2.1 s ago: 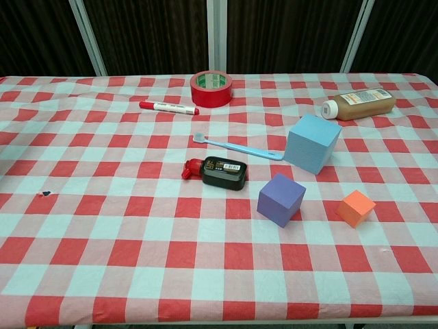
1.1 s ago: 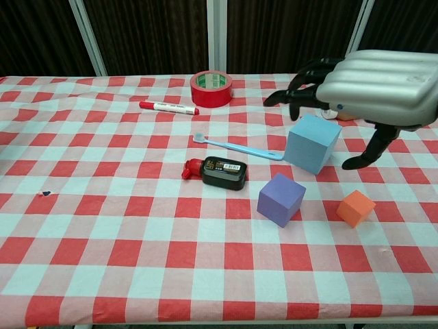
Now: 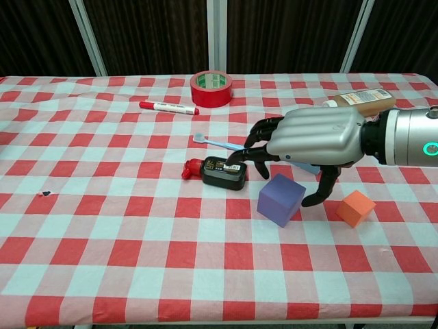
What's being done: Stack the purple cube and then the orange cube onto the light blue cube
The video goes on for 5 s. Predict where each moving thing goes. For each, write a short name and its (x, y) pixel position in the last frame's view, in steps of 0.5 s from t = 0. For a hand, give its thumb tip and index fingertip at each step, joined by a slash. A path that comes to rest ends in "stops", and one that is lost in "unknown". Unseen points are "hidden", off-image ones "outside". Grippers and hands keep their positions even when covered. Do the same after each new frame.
purple cube: (281, 200) (279, 199) (285, 120) (320, 86) (335, 94) (334, 102) (329, 108) (323, 113) (322, 116) stops
robot hand: (302, 204)/(227, 164) (293, 202)/(221, 164) (300, 124)/(233, 74) (334, 90)/(270, 40) (350, 97)/(286, 53) (350, 105)/(284, 66) (344, 109)/(280, 72) (337, 113)/(272, 80) (337, 118)/(270, 85) (336, 117)/(261, 76) (331, 109)/(245, 56)

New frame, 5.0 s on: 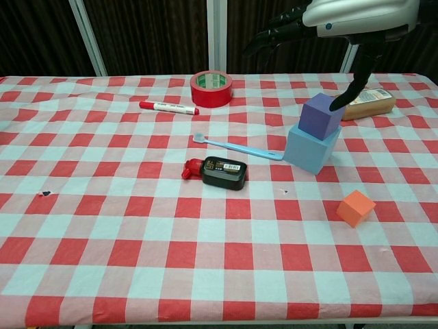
orange cube: (356, 208) (356, 208) (356, 208) (356, 208) (356, 208) (357, 209) (357, 209) (341, 157) (327, 82) (330, 61) (335, 73)
robot hand: (331, 109)/(244, 54) (337, 134)/(232, 73) (407, 186)/(340, 152) (384, 202)/(334, 173) (373, 216)/(329, 189) (378, 220)/(339, 195) (370, 217)/(346, 201) (354, 166)/(331, 147) (339, 89)/(314, 73) (342, 64)/(316, 54) (347, 74)/(321, 66)

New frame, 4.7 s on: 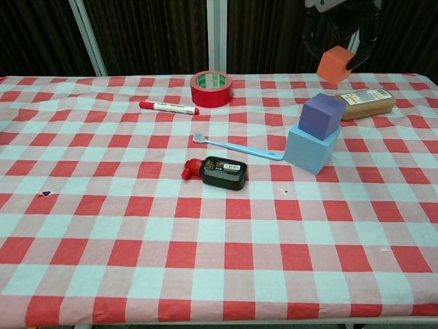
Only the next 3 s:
orange cube: (335, 65) (335, 78) (332, 86) (327, 90) (327, 93) stops
robot hand: (348, 67)/(321, 58) (347, 79)/(321, 72) (343, 87)/(318, 81) (338, 91)/(314, 84) (338, 94)/(314, 87) (338, 93)/(309, 87) (338, 82)/(297, 73)

